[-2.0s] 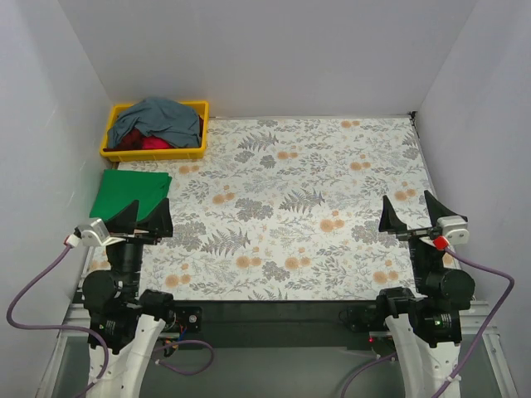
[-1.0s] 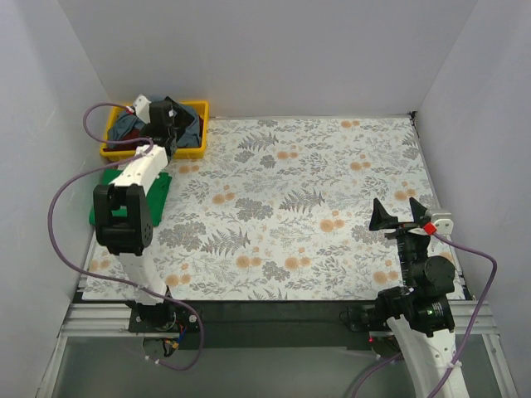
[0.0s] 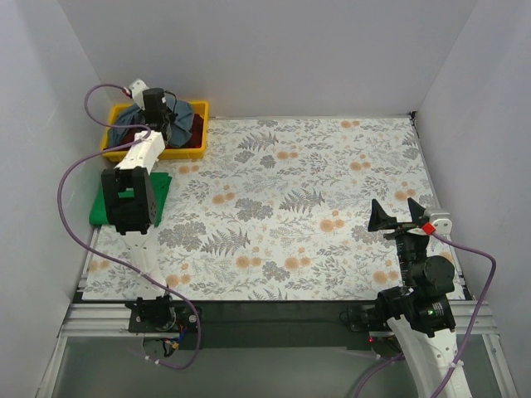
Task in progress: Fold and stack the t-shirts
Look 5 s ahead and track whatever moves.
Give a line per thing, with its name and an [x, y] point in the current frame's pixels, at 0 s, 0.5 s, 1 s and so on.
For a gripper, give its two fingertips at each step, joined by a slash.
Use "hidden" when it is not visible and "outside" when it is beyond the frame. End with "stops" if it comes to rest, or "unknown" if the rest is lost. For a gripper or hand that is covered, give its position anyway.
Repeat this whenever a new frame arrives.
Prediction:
blue-grey t-shirt: [154, 120] [196, 116] [294, 127] [313, 211] [309, 245] [308, 237] [307, 224] [307, 218] stops
robot's left gripper: [165, 115]/[166, 114] [179, 81]/[181, 80] [280, 59]/[282, 59] [219, 181]/[242, 177] [216, 231]/[238, 222] [217, 248]/[238, 240] [243, 190]/[246, 190] [235, 169]/[261, 166] [237, 255]/[255, 252] [245, 259]/[260, 256] [251, 255]/[253, 255]
robot's right gripper: [375, 198]/[408, 197] [375, 199]/[407, 198] [374, 199]/[407, 197] [363, 201]/[394, 196] [331, 218]/[352, 217] [331, 230]/[342, 231] [334, 228]/[346, 230] [337, 233]/[352, 236] [333, 239]/[348, 240] [334, 237]/[349, 238] [339, 239]/[355, 240]

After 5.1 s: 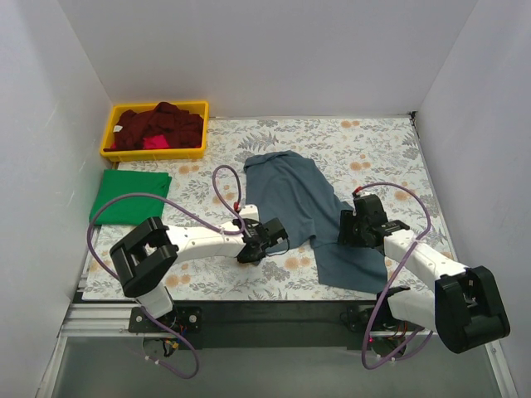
blue-grey t-shirt: [307, 218] [300, 218] [294, 219] [297, 218] [310, 216] [310, 216] [310, 216] [312, 216] [324, 216] stops
robot's left gripper: [247, 255]/[249, 254] [198, 209]/[200, 209] [206, 236]/[221, 237] [209, 247]/[228, 239] [207, 248]/[224, 236] [194, 242]/[211, 230] [170, 231]/[187, 219] [171, 229]/[188, 217] [184, 228]/[203, 217] [206, 235]/[226, 227] [198, 227]/[219, 220]
robot's right gripper: [339, 239]/[355, 240] [350, 234]/[366, 238] [339, 225]/[354, 227] [318, 222]/[332, 222] [336, 203]/[350, 204] [256, 239]/[268, 229] [222, 264]/[231, 250] [236, 252]/[236, 252] [310, 209]/[310, 209] [306, 225]/[313, 223] [305, 245]/[313, 237]

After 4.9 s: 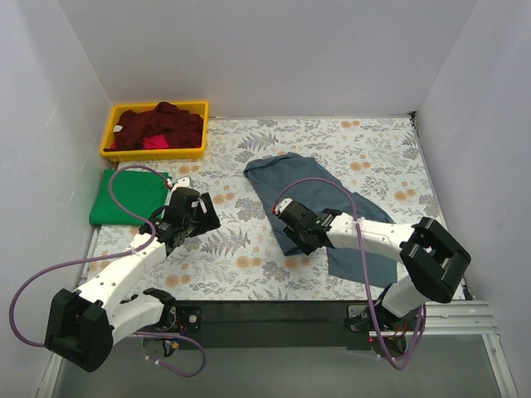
blue-grey t-shirt: [324, 216] [324, 216] [323, 216] [303, 227] [302, 227] [304, 225] [319, 215] [328, 205] stops
robot's left gripper: [197, 227]/[218, 220] [197, 227]/[218, 220] [195, 226]/[216, 218] [176, 227]/[197, 215] [201, 234]/[215, 226] [228, 250]/[235, 248] [237, 241]/[242, 239] [220, 213]/[237, 207] [210, 241]/[224, 226] [218, 245]/[230, 231] [222, 233]/[232, 222]
robot's right gripper: [307, 245]/[315, 237] [314, 240]/[317, 237] [266, 236]/[266, 236] [212, 265]/[215, 262] [275, 224]/[284, 220] [317, 208]/[325, 207] [344, 190]/[351, 193] [351, 187]/[361, 190] [340, 207]/[356, 208] [341, 218]/[357, 219] [337, 220]/[352, 220]

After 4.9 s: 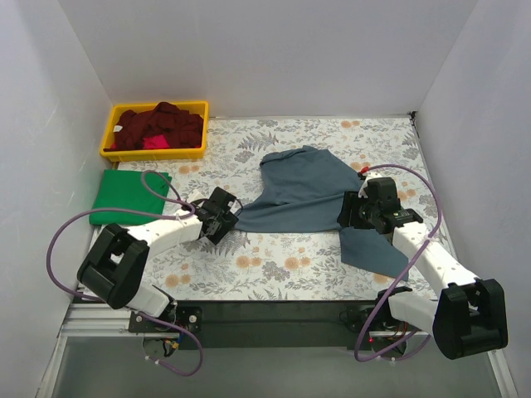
blue-grey t-shirt: [328, 205] [324, 206] [313, 211] [309, 212] [304, 212] [294, 203] [283, 135] [289, 152] [272, 208] [302, 185] [302, 193]
robot's left gripper: [222, 235]/[232, 223] [220, 225]/[221, 223] [208, 197]/[210, 195] [202, 200]/[204, 200] [201, 197]/[203, 196] [189, 195]/[191, 194] [177, 90]/[179, 89] [105, 100]/[107, 99] [171, 105]/[174, 104] [202, 131]/[204, 130] [207, 159]/[208, 159]
robot's right gripper: [338, 219]/[354, 220] [335, 222]/[349, 222] [341, 229]/[357, 229] [368, 234]/[387, 239] [369, 249]/[381, 253] [359, 234]/[359, 234] [403, 83]/[403, 83] [467, 118]/[467, 118] [413, 102]/[413, 102] [378, 110]/[378, 110] [370, 144]/[370, 144]

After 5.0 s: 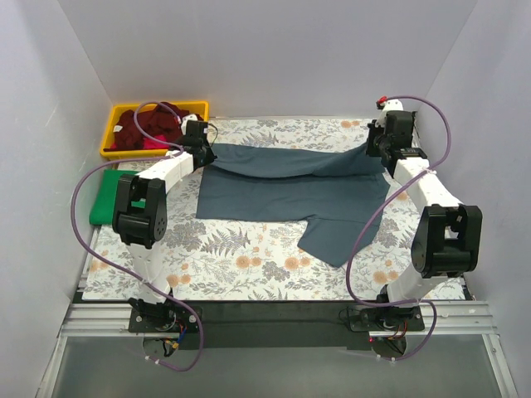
blue-grey t-shirt: [303, 194] [286, 176] [276, 189] [281, 228] [282, 241] stops
robot's left gripper: [206, 160]/[208, 159] [169, 137]/[171, 136] [85, 130]/[87, 129] [175, 140]/[177, 139] [198, 178]/[200, 178] [201, 171]/[203, 170] stops
robot's right gripper: [369, 144]/[369, 144] [404, 126]/[404, 126] [481, 136]/[481, 136] [401, 116]/[401, 116] [363, 169]/[363, 169] [371, 158]/[383, 161] [375, 185]/[383, 189] [372, 189]/[378, 192] [371, 192]/[377, 195] [372, 193]/[372, 193] [379, 182]/[379, 182]

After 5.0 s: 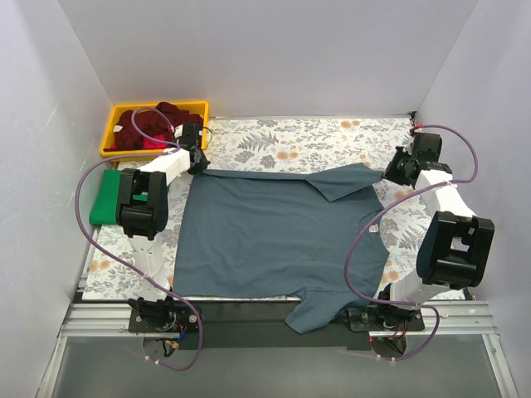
robot's left gripper: [199, 170]/[201, 169] [196, 168]/[204, 162] [198, 166]/[205, 159] [200, 165]/[207, 156] [202, 165]/[209, 158] [203, 164]/[206, 161] [203, 164]/[204, 163] [199, 161]/[200, 160] [196, 166]/[197, 164] [194, 177]/[195, 175] [191, 184]/[192, 183]
robot's right gripper: [384, 175]/[384, 175] [383, 172]/[383, 172] [382, 172]/[382, 172] [381, 172]/[381, 172] [377, 174]/[377, 174] [375, 176]/[375, 176] [376, 176]/[376, 176] [383, 166]/[383, 166] [386, 166]/[386, 166] [386, 181]/[386, 181] [386, 195]/[386, 195]

